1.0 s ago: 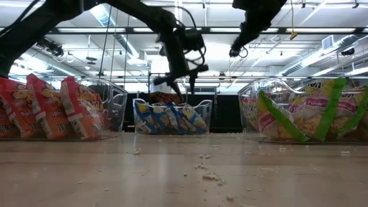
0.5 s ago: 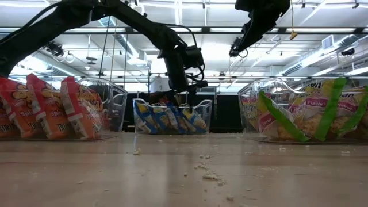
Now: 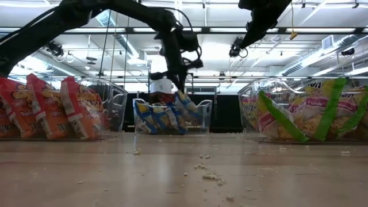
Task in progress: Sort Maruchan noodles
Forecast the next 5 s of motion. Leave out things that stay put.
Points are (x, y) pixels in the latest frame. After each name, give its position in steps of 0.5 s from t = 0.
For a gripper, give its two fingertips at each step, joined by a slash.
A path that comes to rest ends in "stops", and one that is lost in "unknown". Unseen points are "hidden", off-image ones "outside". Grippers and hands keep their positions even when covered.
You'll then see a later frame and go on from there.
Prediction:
blue and yellow noodle packet: (188, 107) (193, 117) stops
robot's left gripper: (184, 93)/(184, 93) (180, 89)/(185, 88) (186, 49)/(187, 49) (149, 31)/(149, 31) (95, 9)/(95, 7) (78, 7)/(77, 5) (90, 18)/(88, 16) (92, 39)/(91, 37) (92, 48)/(91, 47) stops
robot's right gripper: (244, 42)/(241, 47) (249, 27)/(247, 32) (272, 16)/(271, 18) (268, 4)/(267, 6) (267, 18)/(265, 20) (292, 19)/(290, 22) (299, 23)/(297, 25) (295, 29)/(293, 31) (290, 52)/(288, 54) stops

